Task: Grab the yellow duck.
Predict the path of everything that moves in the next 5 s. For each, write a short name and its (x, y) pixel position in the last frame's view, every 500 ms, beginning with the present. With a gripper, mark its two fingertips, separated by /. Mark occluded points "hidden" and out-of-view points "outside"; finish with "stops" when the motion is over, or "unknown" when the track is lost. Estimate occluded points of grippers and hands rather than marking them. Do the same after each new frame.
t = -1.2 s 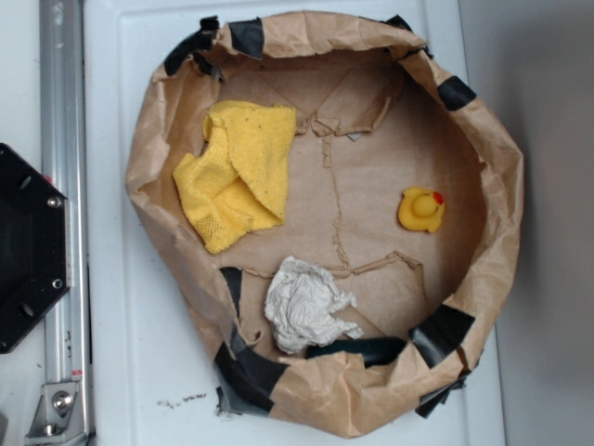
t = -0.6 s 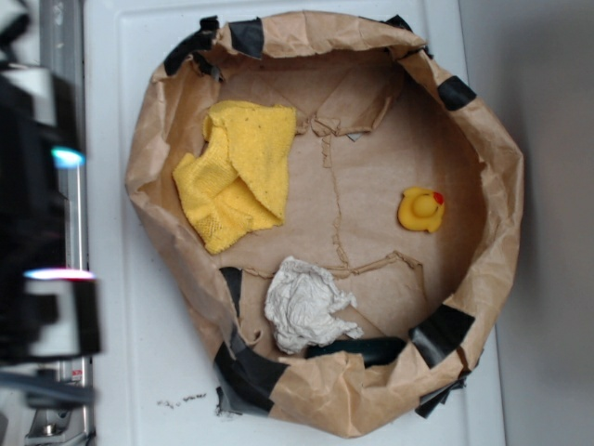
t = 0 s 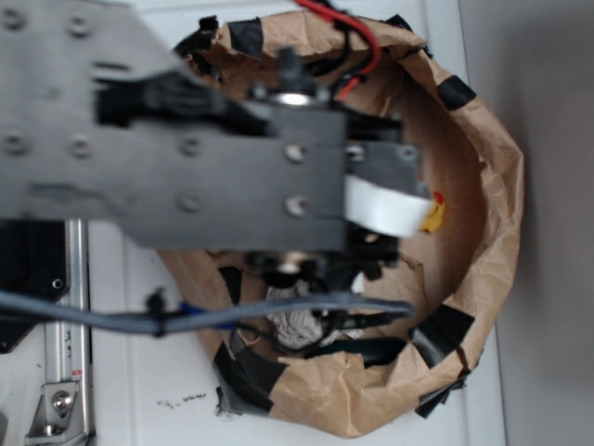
black robot gripper: (265, 265)/(265, 144) (282, 266)/(285, 148) (325, 228)/(327, 125) (353, 218)/(355, 122) (382, 208)/(382, 118) (387, 220)/(387, 130) (375, 247)/(377, 153) (362, 266)/(366, 170) (353, 245)/(356, 145) (375, 219)/(378, 124) (389, 223)/(395, 134)

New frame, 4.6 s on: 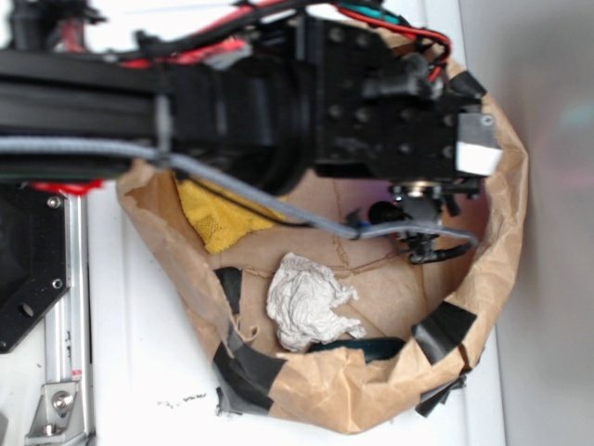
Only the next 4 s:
yellow rubber duck: hidden hidden (414, 213) (374, 249) (357, 263) hidden hidden hidden hidden
crumpled white paper: (310, 301) (310, 301) (310, 301) (302, 300) (298, 299) (288, 305) (288, 304) (291, 302) (292, 300)
black robot gripper: (382, 216)/(384, 123) (391, 225)/(398, 137) (399, 234)/(411, 152) (369, 278)/(378, 193) (353, 294)/(360, 207) (341, 300)/(349, 218) (338, 300)/(345, 236) (338, 288)/(343, 231) (339, 253)/(342, 193)

